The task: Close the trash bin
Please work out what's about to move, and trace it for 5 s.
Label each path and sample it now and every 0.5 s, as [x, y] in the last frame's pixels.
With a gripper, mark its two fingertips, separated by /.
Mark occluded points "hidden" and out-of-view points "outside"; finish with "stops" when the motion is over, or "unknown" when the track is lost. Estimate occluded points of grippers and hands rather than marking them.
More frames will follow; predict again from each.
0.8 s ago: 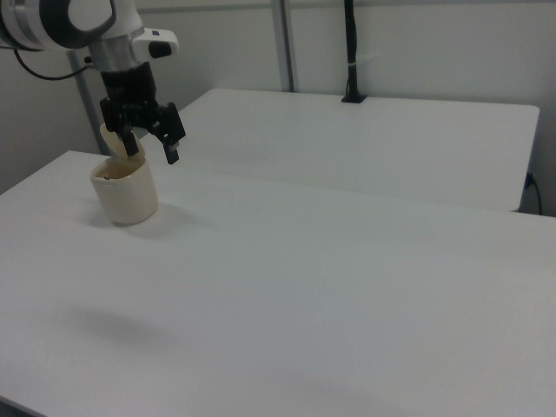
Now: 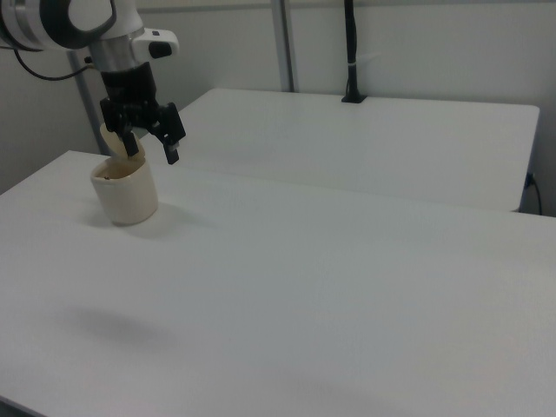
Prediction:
gripper: [173, 162]/[137, 155] [176, 164]/[137, 159] [166, 157]/[140, 155] [142, 131]/[142, 131] [129, 103]/[129, 103] [125, 111]/[125, 111] [120, 117]/[120, 117] [122, 121]/[122, 121] [122, 123]/[122, 122] [120, 133]/[120, 132] [122, 147]/[121, 146]

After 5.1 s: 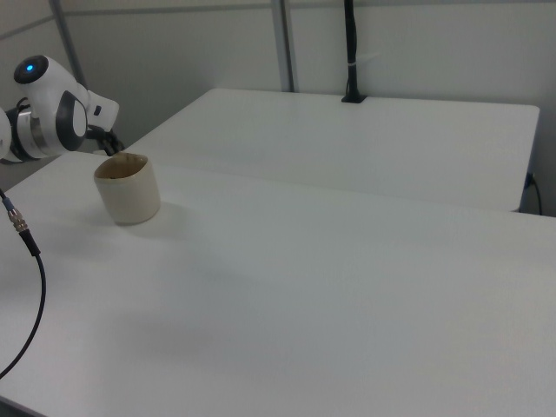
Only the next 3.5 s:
cream trash bin lid: [122, 154] [122, 158] [122, 163] [122, 167] stops
gripper: [121, 148]/[121, 148] [121, 162]/[121, 162] [116, 168]/[116, 168] [112, 173]/[112, 173] [112, 170]/[111, 170] [106, 156]/[101, 149] [108, 158]/[92, 143] [141, 160]/[108, 149]

